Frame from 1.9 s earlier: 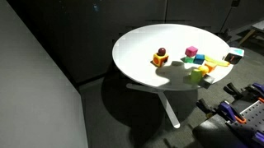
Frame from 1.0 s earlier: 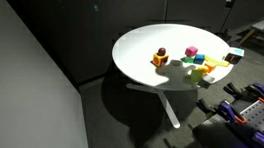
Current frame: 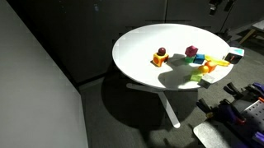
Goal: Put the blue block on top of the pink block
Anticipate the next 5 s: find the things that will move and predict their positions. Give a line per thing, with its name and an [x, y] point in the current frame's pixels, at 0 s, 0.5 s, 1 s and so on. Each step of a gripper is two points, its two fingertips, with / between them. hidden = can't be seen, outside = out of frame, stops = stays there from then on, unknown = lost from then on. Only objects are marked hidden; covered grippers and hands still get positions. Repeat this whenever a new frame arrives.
gripper: [226, 12]/[213, 16] [224, 19]/[212, 22] [222, 25]/[212, 29] [222, 29]/[213, 34] [222, 31]/[213, 36] [222, 32]/[213, 37] [219, 36]/[211, 42] [216, 43]/[210, 49] [213, 47]/[209, 53] [209, 49]/[206, 55] [206, 51]/[204, 57]

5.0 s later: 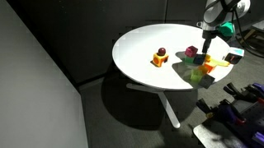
blue block: [199, 59] [199, 59] [199, 59] [200, 59] [202, 58] [205, 54] [209, 51] [210, 44] [204, 40] [198, 40] [194, 42]
gripper: [206, 51]/[204, 57] [205, 53]/[203, 59] [204, 54]/[202, 60] [203, 56]/[202, 60] [207, 54]/[206, 58] [212, 52]/[210, 55] [215, 47]/[213, 51] [218, 40]/[214, 44] [212, 36]/[208, 40] [205, 36]/[201, 40] [200, 38]/[196, 42]

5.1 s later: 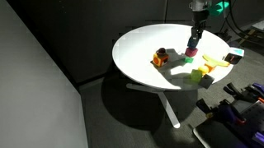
gripper: [200, 39]/[196, 42] [199, 40]/[195, 44] [198, 41]/[194, 44] [199, 39]/[193, 44] [200, 38]/[193, 43] [203, 36]/[196, 42] [213, 37]/[203, 42] [229, 38]/[216, 44] [240, 37]/[227, 43] [246, 34]/[232, 40] [245, 31]/[230, 38]

